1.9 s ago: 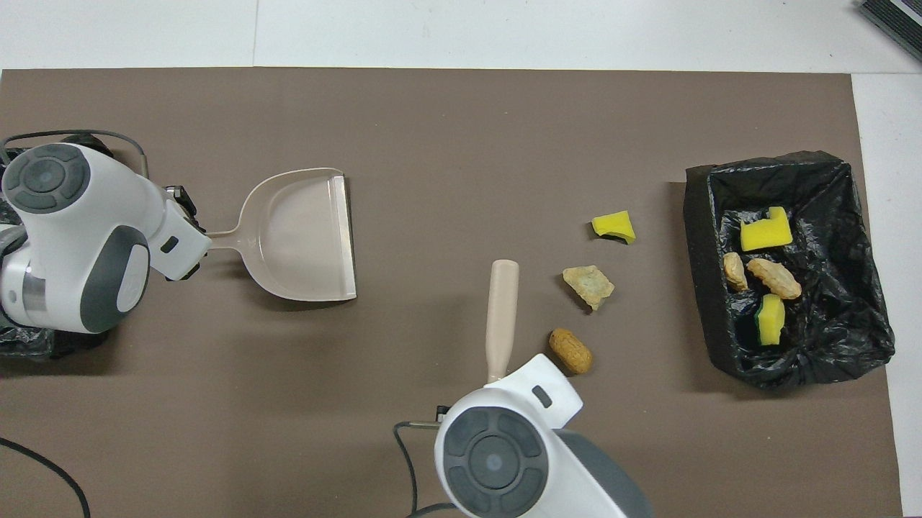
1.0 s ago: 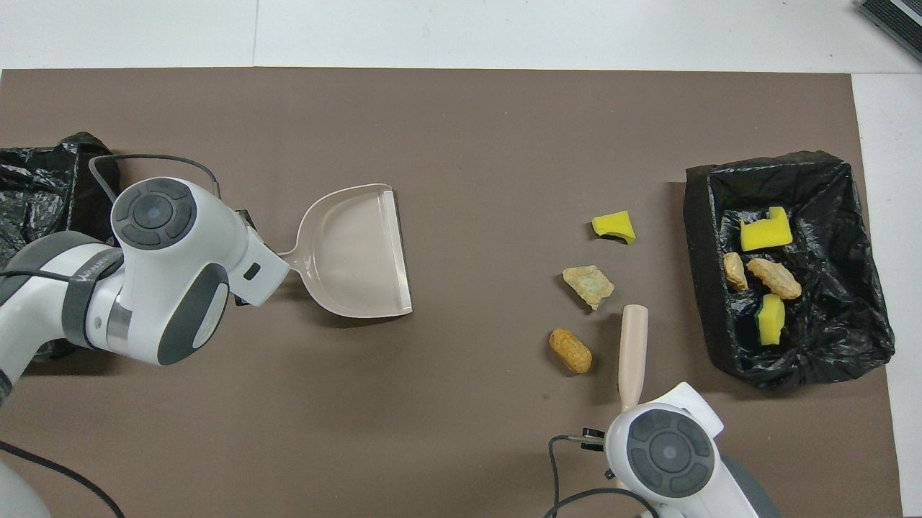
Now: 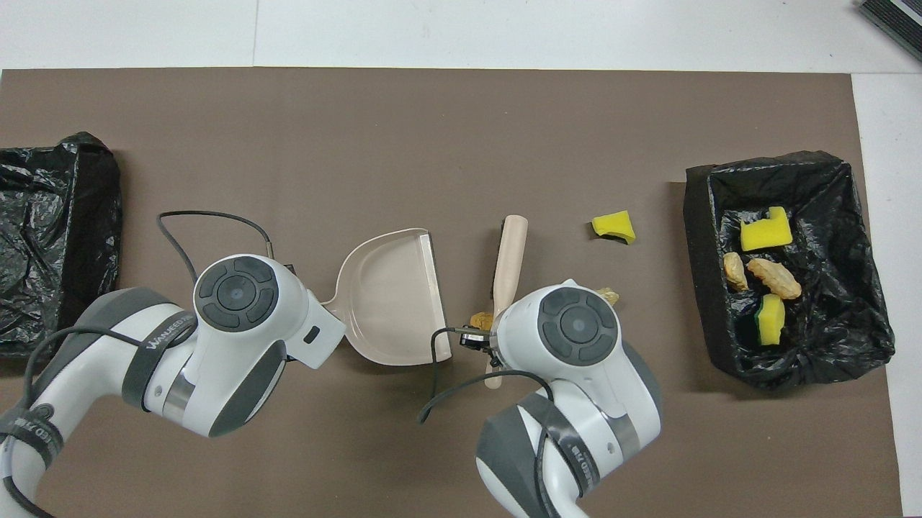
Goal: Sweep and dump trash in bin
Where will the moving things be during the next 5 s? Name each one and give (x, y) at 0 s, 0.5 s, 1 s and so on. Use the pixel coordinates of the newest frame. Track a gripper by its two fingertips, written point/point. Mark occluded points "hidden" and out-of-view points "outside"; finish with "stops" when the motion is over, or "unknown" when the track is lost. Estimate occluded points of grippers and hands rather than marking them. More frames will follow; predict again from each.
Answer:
beige dustpan: (375, 301) (379, 303) (382, 305) (383, 305) (383, 305) (386, 309) (388, 316) (388, 320) (390, 325) (396, 334) (358, 291)
beige hand brush: (503, 301) (602, 263) (665, 248) (615, 288) (550, 314) (491, 340) (487, 352) (529, 354) (517, 358) (467, 364) (450, 381)
yellow sponge piece: (614, 226) (614, 226) (609, 230) (568, 250) (508, 276) (450, 317) (416, 357) (414, 362) (410, 364) (391, 356) (344, 311)
pale tan chunk: (595, 296) (589, 296) (585, 295) (571, 300) (528, 330) (481, 332) (452, 314) (457, 320) (451, 325) (422, 336) (374, 293)
brown nugget: (490, 324) (492, 326) (494, 328) (492, 330) (482, 338) (474, 348) (472, 357) (474, 362) (465, 367) (427, 378) (377, 335)
robot's left gripper: (300, 325)/(297, 306) (301, 327)/(299, 308) (304, 330)/(301, 312) (305, 333)/(301, 314) (305, 334)/(301, 316) (317, 343)/(313, 325) (309, 340)/(306, 321) (312, 347)/(310, 328) (316, 356)/(315, 337) (311, 344)/(309, 325) (273, 309)/(271, 291)
robot's right gripper: (517, 339)/(501, 337) (646, 285)/(630, 289) (714, 278)/(699, 285) (629, 334)/(615, 338) (531, 384)/(516, 388) (470, 413)/(454, 419) (505, 418)/(488, 423) (549, 410)/(533, 413) (472, 435)/(456, 439) (478, 411)/(461, 414) (473, 439)/(455, 441)

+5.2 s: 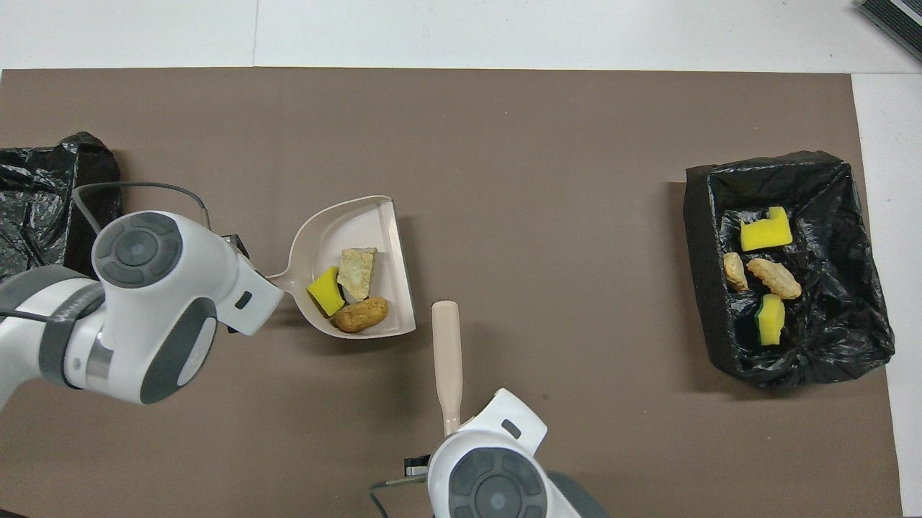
beige dustpan: (340, 270) (236, 235) (130, 207) (60, 226) hidden hidden hidden (3, 219) (121, 200) (264, 189) (367, 202)
beige hand brush: (449, 388) (409, 446) (402, 447) (407, 445) stops
yellow sponge piece: (326, 291) (225, 255) (120, 229) hidden hidden (0, 250) hidden hidden hidden hidden hidden
pale tan chunk: (356, 272) (258, 236) (156, 210) (69, 223) hidden hidden (1, 250) hidden hidden hidden (1, 250)
brown nugget: (360, 314) (258, 281) (152, 258) (66, 273) (0, 291) (0, 302) (1, 323) stops
robot's left gripper: (252, 297)/(249, 278) (141, 254)/(140, 235) (13, 226)/(13, 205) outside outside outside outside outside (52, 248)/(40, 230) (227, 253)/(209, 245) (379, 273)/(360, 273)
robot's right gripper: (464, 459)/(446, 460) (418, 514)/(401, 514) (410, 509)/(393, 509) (415, 505)/(396, 505) (439, 475)/(381, 473) (529, 380)/(464, 375) (695, 272)/(617, 275) (782, 219)/(696, 214) (815, 233)/(727, 227) (828, 264)/(742, 255) (830, 267)/(744, 257)

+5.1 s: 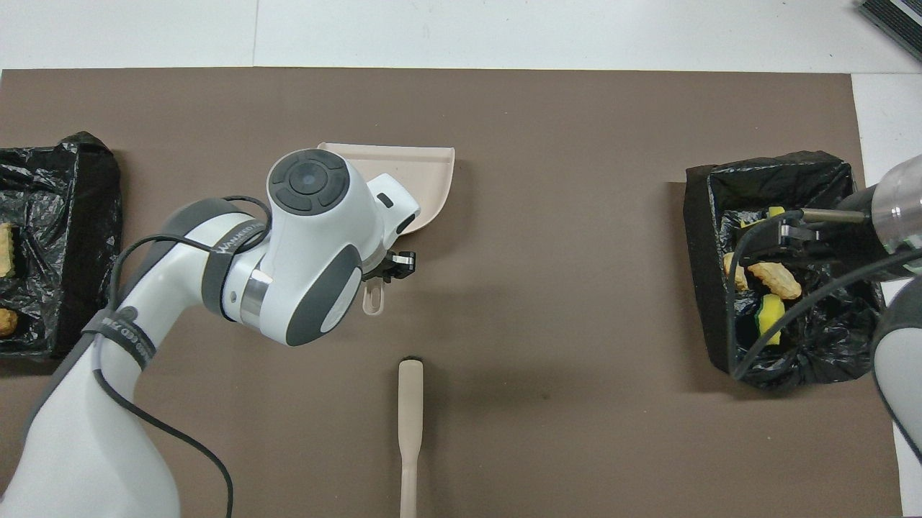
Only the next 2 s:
beige dustpan: (385, 204) (403, 216) stops
robot's left gripper: (392, 275)/(373, 275) (411, 274)/(384, 276) (312, 214)/(253, 226) (152, 227)/(82, 229) (115, 258)/(37, 255)
robot's right gripper: (829, 267)/(744, 257) (828, 266)/(742, 256) (823, 262)/(739, 252) (820, 257)/(736, 247) (805, 249)/(722, 240)

